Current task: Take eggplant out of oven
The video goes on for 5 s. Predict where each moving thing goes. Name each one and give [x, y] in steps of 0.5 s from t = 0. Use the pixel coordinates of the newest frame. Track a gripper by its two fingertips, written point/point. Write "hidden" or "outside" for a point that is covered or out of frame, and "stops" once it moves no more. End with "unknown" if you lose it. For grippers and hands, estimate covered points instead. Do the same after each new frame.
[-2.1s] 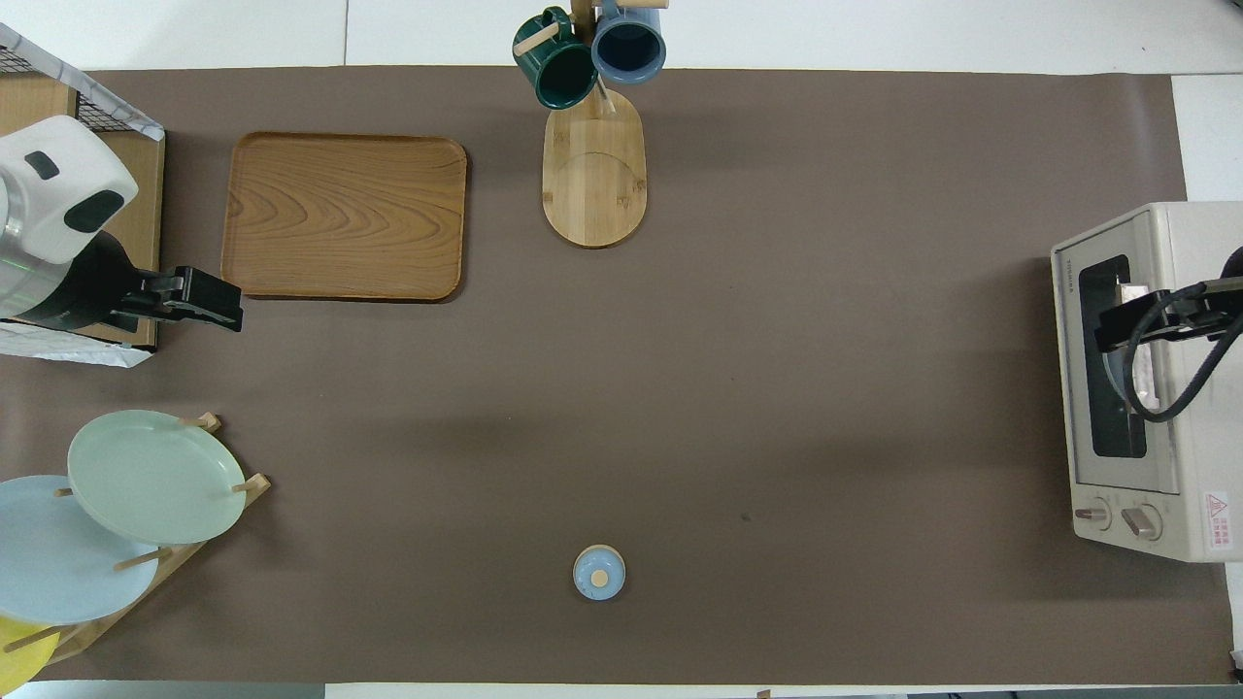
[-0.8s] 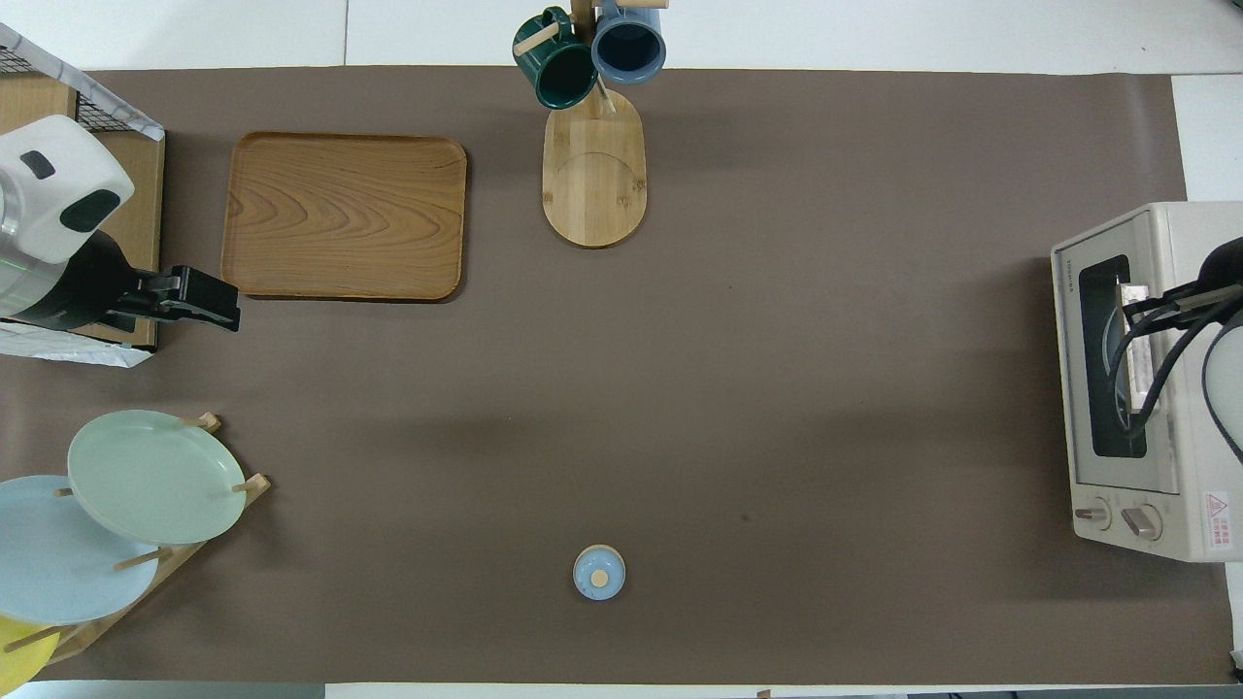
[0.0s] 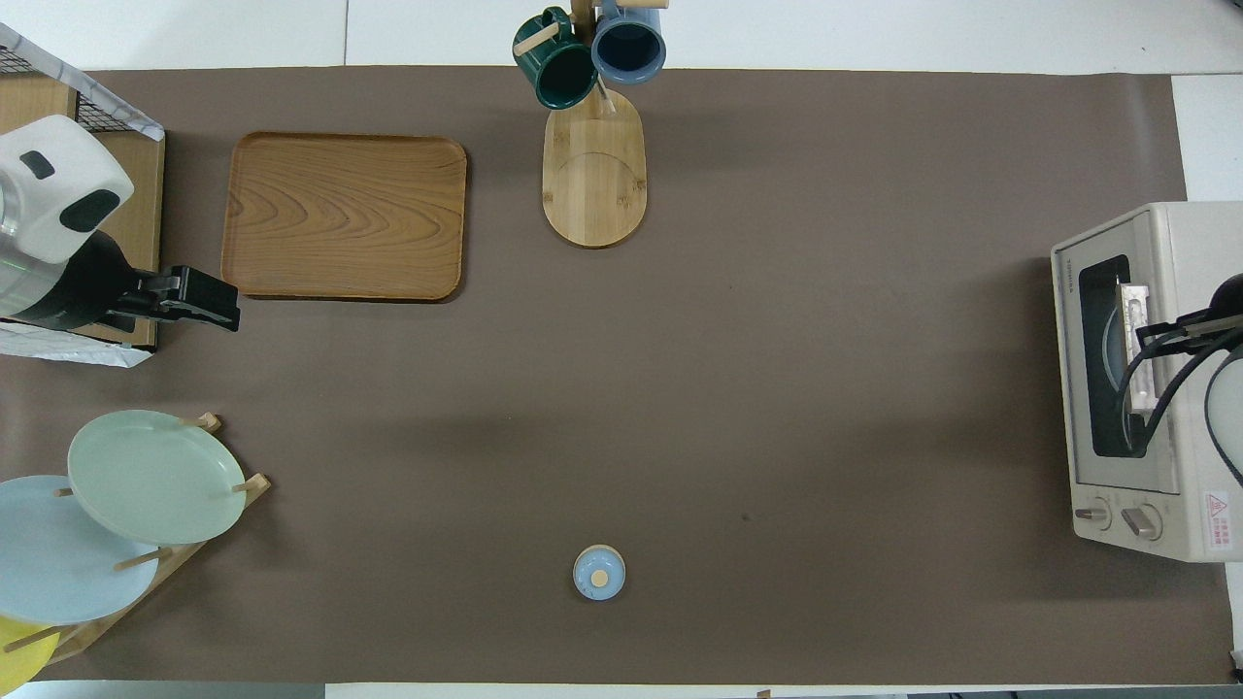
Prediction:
toaster oven door: [1115, 353] [1115, 353] [1107, 353] [1081, 354] [1047, 357] [1024, 361] [1013, 364] stops
light blue plate: hidden hidden hidden [1138, 349] hidden hidden hidden [1138, 349] [1138, 349] hidden [1093, 346]
robot's right gripper: [1154, 348]/[1153, 348] [1154, 347]/[1153, 347] [1150, 347]/[1149, 347] [1069, 348]/[1069, 348] [994, 350]/[993, 351] [951, 355]/[950, 355] [937, 358]/[936, 358] [894, 362]/[893, 362] [958, 347]/[912, 353] [1044, 350]/[993, 360] [1040, 355]/[995, 366]

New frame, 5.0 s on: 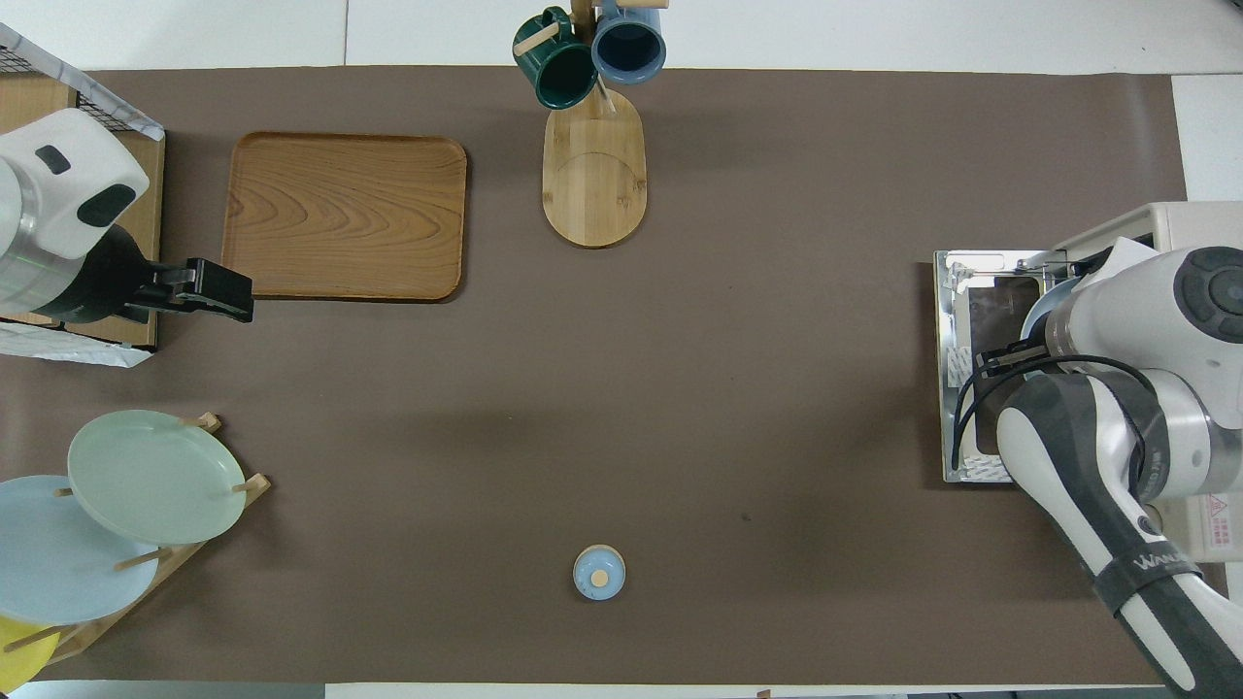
light blue plate: [1093, 346] [1036, 335] [915, 332] [798, 344] [710, 355] [622, 366] stops
purple eggplant: hidden hidden [866, 324] hidden hidden hidden [604, 371] stops
robot's left gripper: [241, 307]/[143, 309] [242, 307]/[144, 309] [243, 304]/[144, 306] [238, 287]/[140, 290] [244, 270]/[150, 277] [263, 261]/[172, 271] [374, 255]/[290, 276] [539, 284]/[464, 301] [635, 331]/[565, 339] [653, 355]/[585, 361] [649, 368]/[589, 375]
robot's right gripper: [1040, 355]/[995, 366] [1010, 362]/[1007, 362] [799, 369]/[797, 370] [627, 377]/[624, 378] [564, 385]/[563, 386] [581, 353]/[550, 357] [701, 324]/[694, 326] [839, 348]/[838, 348] [900, 366]/[900, 366] [930, 363]/[930, 363] [942, 357]/[941, 357]

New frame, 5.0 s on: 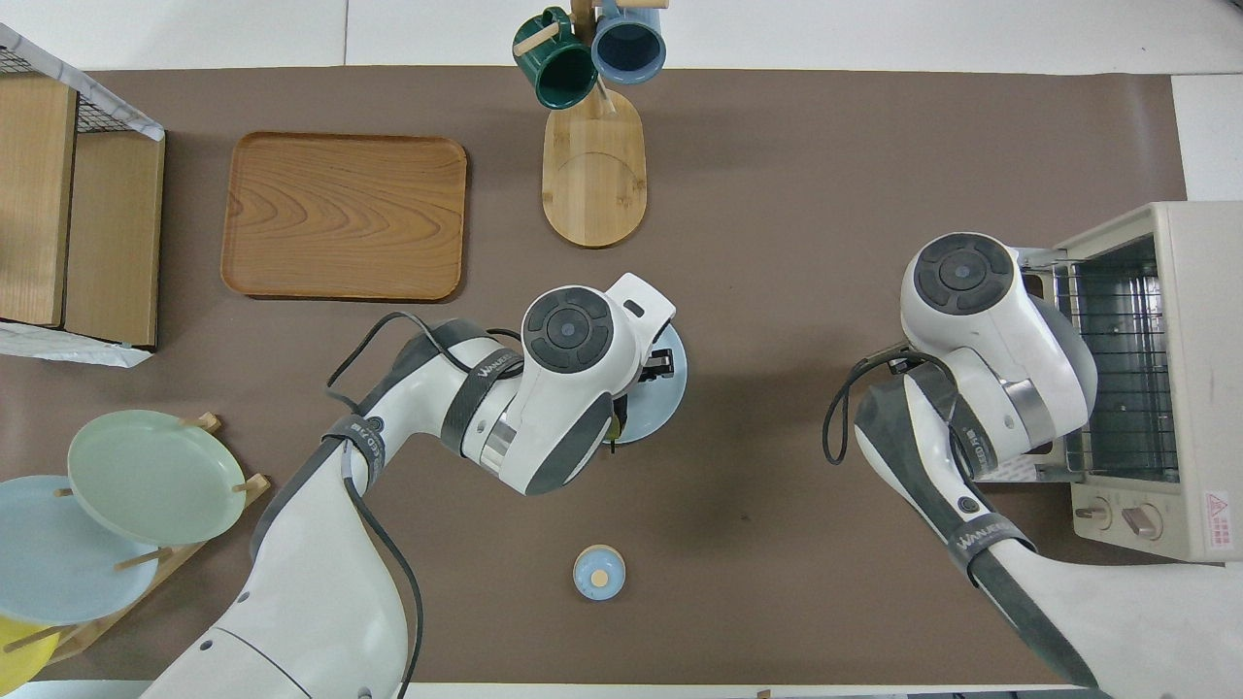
toaster oven door: [1018, 363] [1076, 355] [1110, 353] stops
purple eggplant: [604, 371] [598, 358] [466, 261] [401, 224] [360, 207] [322, 192] stops
robot's left gripper: [649, 368]/[590, 375] [623, 368]/[601, 371] [498, 258]/[474, 265] [333, 192]/[310, 196] [333, 182]/[311, 185] [350, 184]/[292, 190] [328, 175]/[257, 182] [236, 187]/[143, 196] [175, 279]/[66, 289] [198, 310]/[91, 319] [191, 310]/[83, 320]
robot's right gripper: [943, 357]/[942, 357] [1063, 340]/[1062, 340] [1123, 367]/[1122, 368] [1136, 351]/[1121, 354] [1177, 335]/[1081, 347] [1192, 333]/[1088, 345] [1207, 331]/[1102, 342] [1211, 327]/[1106, 337] [1211, 327]/[1106, 338] [1221, 328]/[1115, 337] [1232, 330]/[1126, 337]

